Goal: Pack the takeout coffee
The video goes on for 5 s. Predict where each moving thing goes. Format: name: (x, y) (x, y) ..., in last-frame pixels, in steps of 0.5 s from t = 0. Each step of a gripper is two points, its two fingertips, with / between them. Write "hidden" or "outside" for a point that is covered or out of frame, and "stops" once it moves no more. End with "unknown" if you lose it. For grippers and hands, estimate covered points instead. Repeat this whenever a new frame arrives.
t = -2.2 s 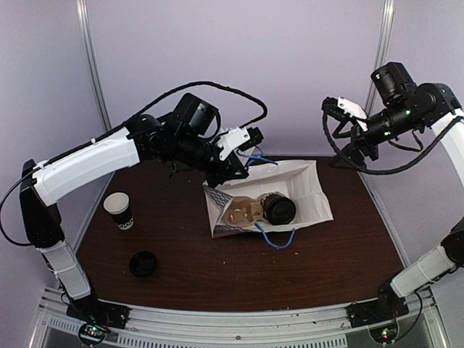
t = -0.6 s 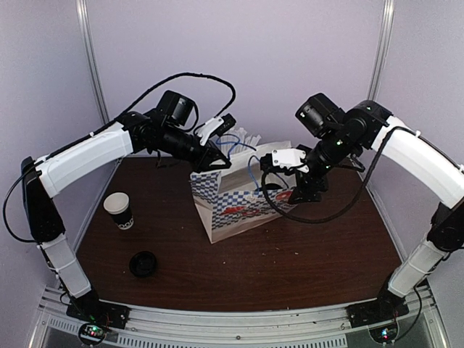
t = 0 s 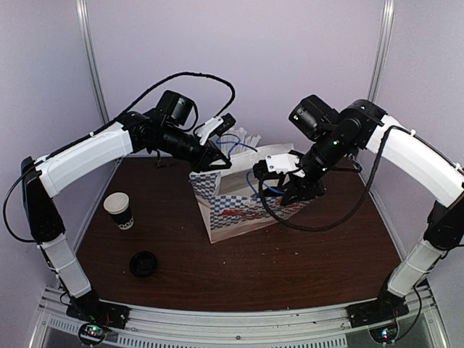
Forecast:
checkered paper bag with blue handles: (245, 194) (252, 211) (260, 228) (267, 245) (259, 225) (250, 213) (245, 212) stops
black lidded coffee cup: (267, 202) (272, 214) (276, 227) (281, 240) hidden hidden hidden hidden hidden hidden hidden
robot's left gripper: (229, 166)/(229, 166) (242, 183)/(242, 183) (248, 198)/(248, 198) (249, 214)/(249, 214) (246, 207)/(246, 207) (229, 164)/(241, 179) (203, 105)/(222, 121) (193, 119)/(203, 120) (211, 137)/(219, 135) (218, 137)/(223, 136) (221, 135)/(222, 135)
robot's right gripper: (282, 205)/(279, 191) (319, 195)/(310, 168) (319, 210)/(310, 188) (339, 185)/(333, 161) (335, 186)/(331, 165) (333, 186)/(329, 165) (327, 182)/(324, 163) (323, 170)/(326, 155) (320, 175)/(325, 162) (317, 178)/(323, 166) (316, 180)/(321, 168)

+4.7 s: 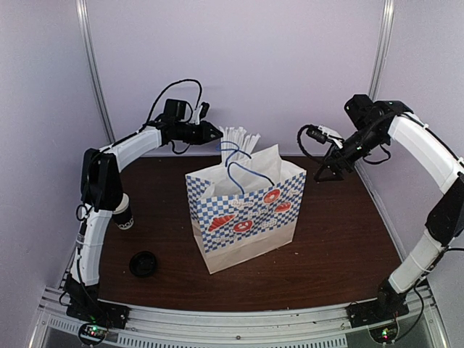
bundle of white wrapped straws: (237, 157) (238, 155) (234, 158) (229, 165) stops
single white wrapped straw: (225, 159) (225, 158) (218, 138) (205, 119) (200, 187) (199, 203) (199, 203) (199, 203) (197, 200) (174, 128) (219, 118)
robot's left gripper: (219, 137)/(222, 136) (222, 135)/(222, 134) (216, 124)/(216, 124) (204, 77)/(204, 77) (191, 75)/(196, 75) (180, 165)/(189, 167) (189, 192)/(198, 195) (191, 206)/(198, 211) (191, 206)/(191, 206) (168, 130)/(168, 130) (216, 131)/(216, 131)
robot's right gripper: (316, 180)/(322, 168) (316, 180)/(322, 168) (320, 178)/(325, 165) (328, 178)/(332, 163) (328, 178)/(333, 162) (327, 180)/(332, 165) (327, 182)/(332, 167) (327, 184)/(331, 169) (327, 184)/(331, 169) (330, 185)/(335, 169) (327, 190)/(334, 176)

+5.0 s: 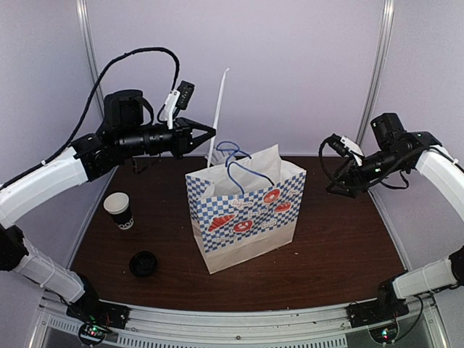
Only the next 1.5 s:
single white wrapped straw: (218, 117) (233, 128) hidden hidden
robot's left gripper: (213, 131)/(213, 131) (227, 150)/(234, 157) (200, 126)/(215, 138) (155, 119)/(178, 128)
robot's right gripper: (327, 190)/(334, 176) (329, 187)/(336, 172) (330, 185)/(337, 171) (330, 150)/(348, 138)

